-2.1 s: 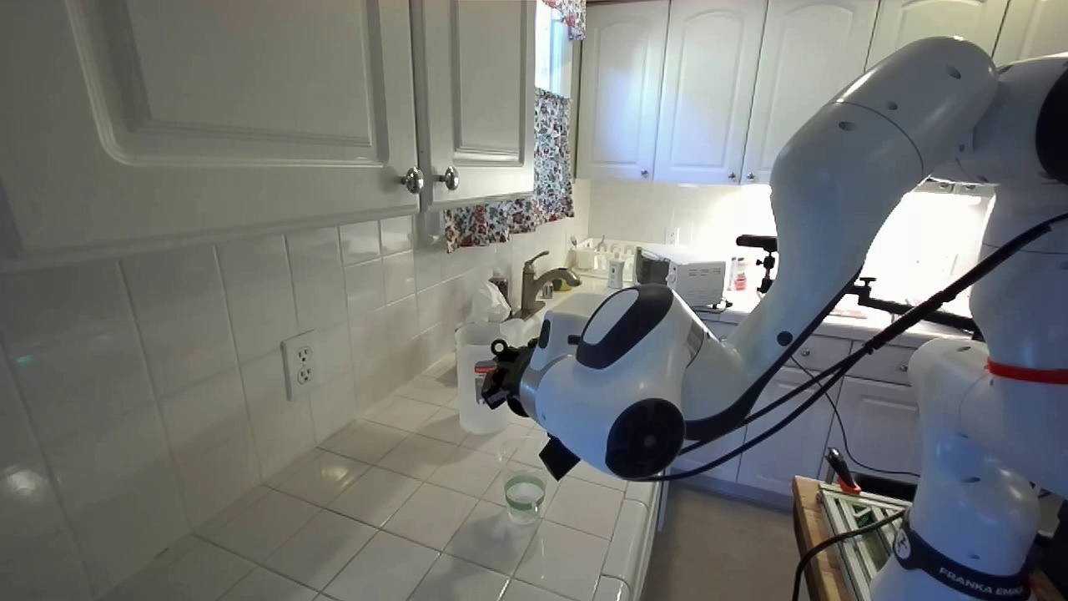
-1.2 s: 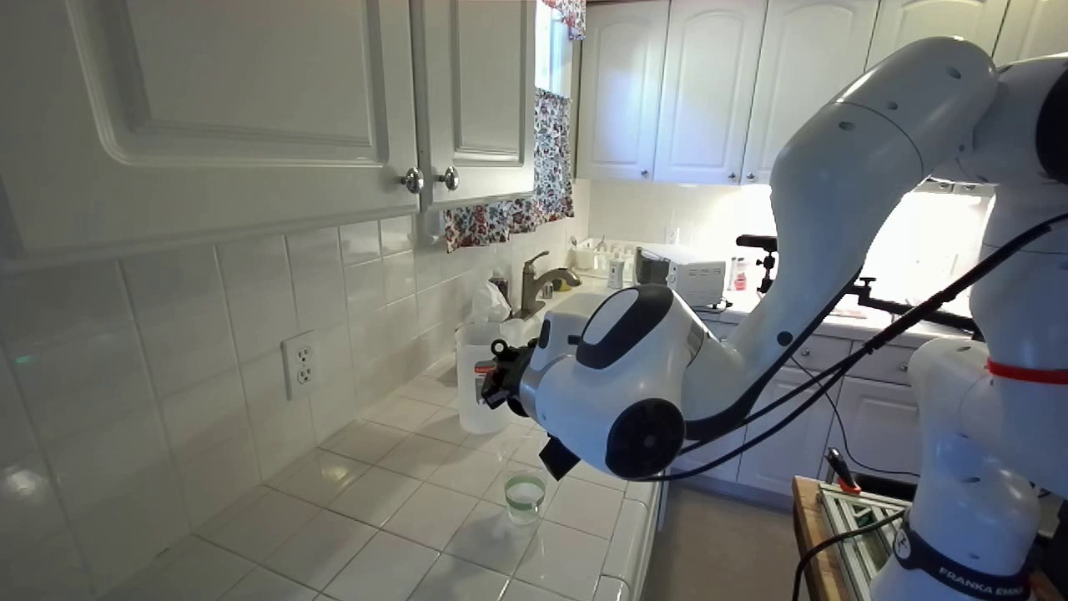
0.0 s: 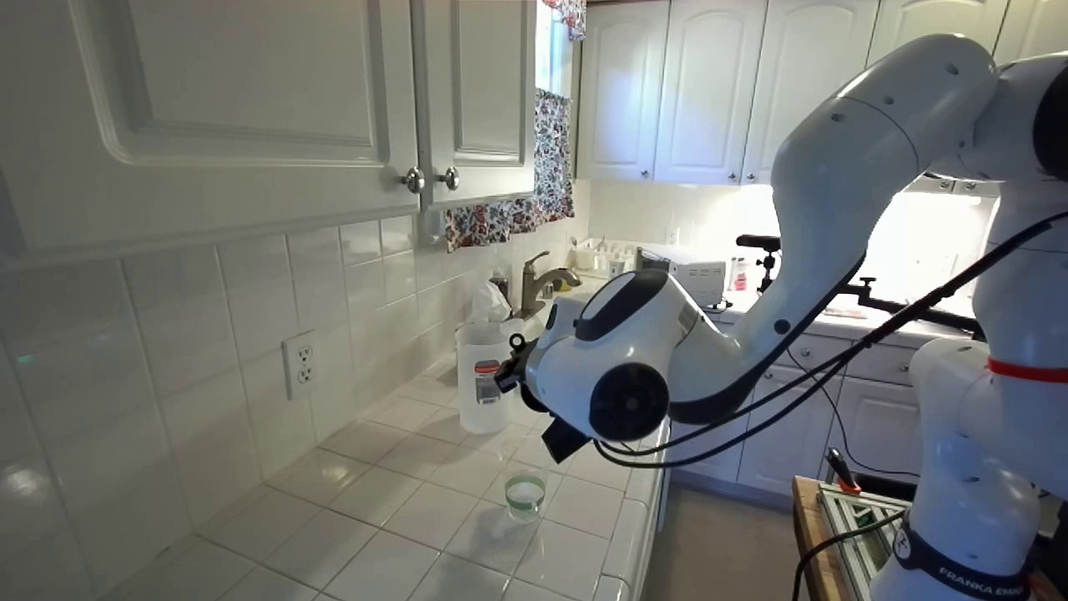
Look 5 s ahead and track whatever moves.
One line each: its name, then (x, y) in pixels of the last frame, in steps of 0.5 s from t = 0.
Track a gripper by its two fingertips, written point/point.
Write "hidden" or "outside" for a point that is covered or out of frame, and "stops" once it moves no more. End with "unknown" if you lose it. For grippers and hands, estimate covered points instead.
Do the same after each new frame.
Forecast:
black measuring cup: (542, 391) (608, 362) (621, 354) (613, 366) (606, 379) (595, 402) (588, 424) (590, 434) (592, 444) stops
gripper: (525, 347)/(513, 354) (606, 318)/(595, 321) (619, 318)/(608, 319) (613, 322)/(602, 323) (605, 346)/(594, 346) (598, 370)/(587, 369) (590, 389)/(579, 388) (594, 405)/(583, 404) (598, 414)/(587, 412) stops

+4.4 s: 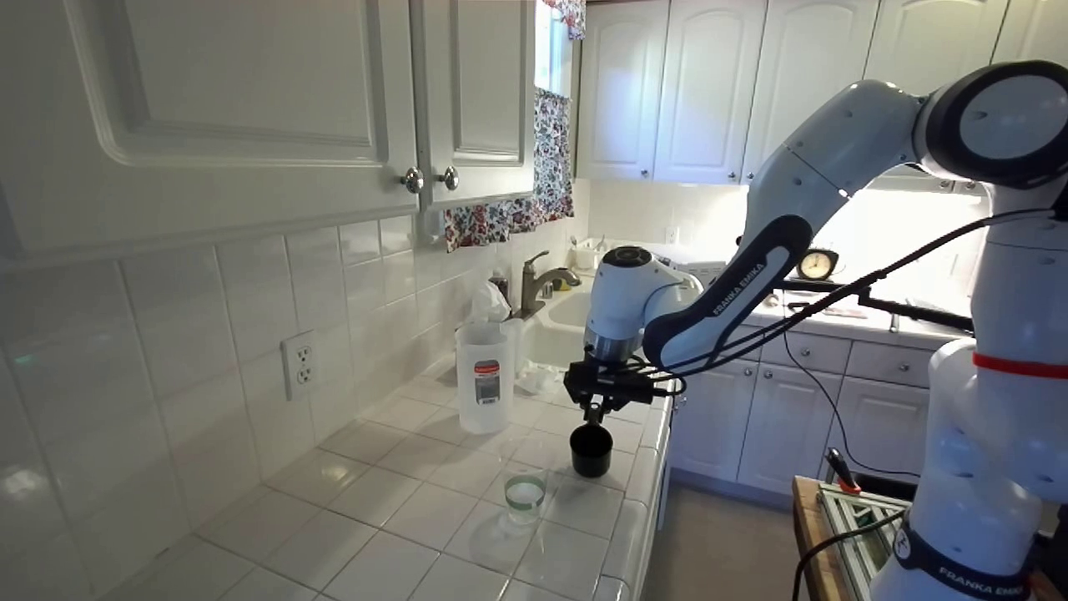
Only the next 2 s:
gripper: (597, 418)/(586, 416) (600, 421)/(584, 418) (613, 409)/(572, 402) (609, 367)/(566, 363) (593, 351)/(553, 350)

